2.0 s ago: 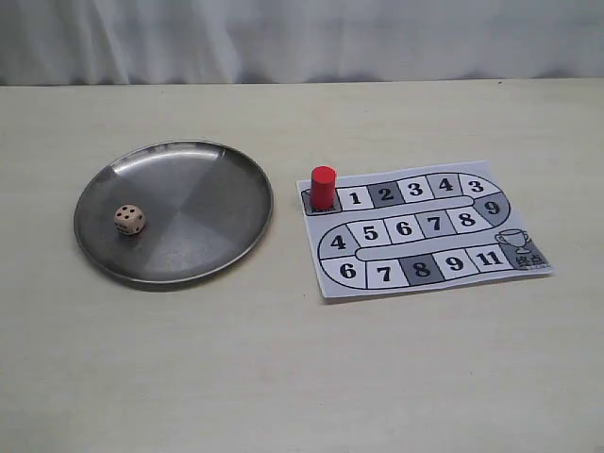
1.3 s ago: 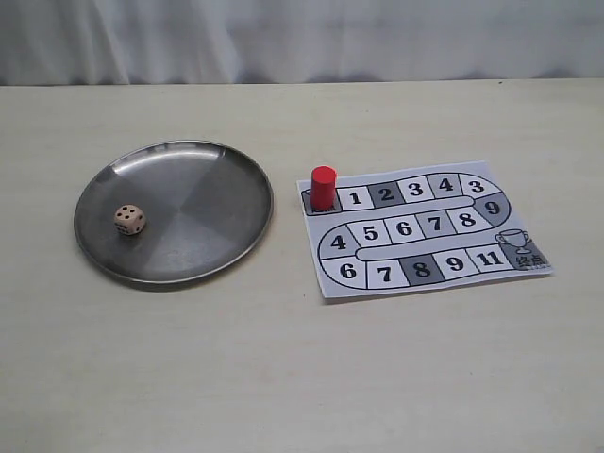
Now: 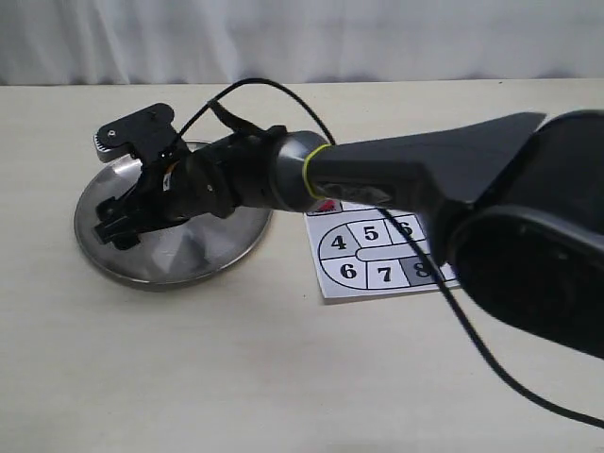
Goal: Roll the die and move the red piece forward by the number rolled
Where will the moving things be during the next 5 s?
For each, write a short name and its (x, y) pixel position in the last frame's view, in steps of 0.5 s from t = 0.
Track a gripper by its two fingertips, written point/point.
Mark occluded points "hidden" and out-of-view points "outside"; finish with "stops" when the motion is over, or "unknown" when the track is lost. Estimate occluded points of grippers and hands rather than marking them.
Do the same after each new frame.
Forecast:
wooden die: hidden hidden hidden hidden hidden (404, 216) (429, 248) (435, 256) stops
robot's right gripper: (106, 225)/(170, 192) (103, 239)/(149, 210) (120, 193)/(147, 176) (317, 129)/(343, 119) (391, 204)/(416, 198) (388, 210)/(417, 203) (376, 198)/(430, 183) (455, 265)/(458, 264) (454, 311)/(457, 309) (449, 303)/(453, 302) (445, 299)/(449, 298)

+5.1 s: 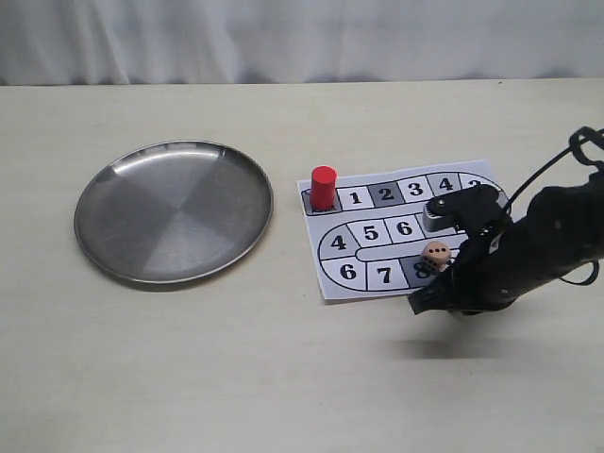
red cylinder game piece: (323, 188) (323, 188) (323, 188) (323, 187) (327, 179) (335, 160) (358, 173) (388, 143) (396, 181) (418, 178) (416, 175)
robot's right gripper: (446, 302)/(450, 301) (419, 171)/(425, 170) (310, 169)/(361, 152) (297, 177)/(345, 159) (310, 187)/(334, 178) (316, 149)/(341, 137) (334, 186)/(358, 177) (380, 141)/(406, 134) (380, 179)/(405, 174) (403, 180)/(428, 176) (401, 176)/(426, 171)

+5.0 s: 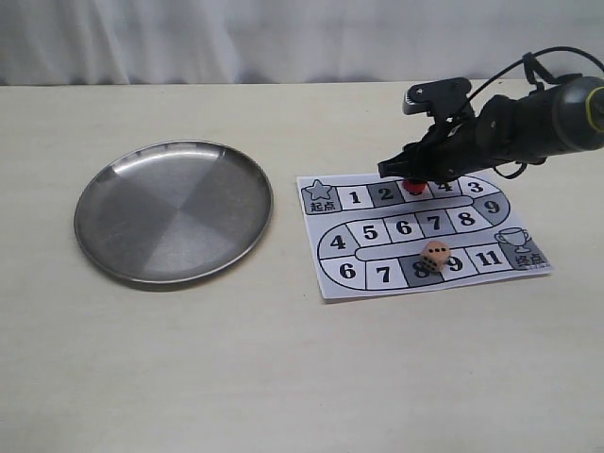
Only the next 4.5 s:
robot's right gripper: (401, 176)/(426, 171) (395, 195)/(431, 188) (395, 129)/(457, 116) (505, 27)/(512, 27) (581, 172)/(586, 172) (595, 274)/(600, 274) outside outside stops

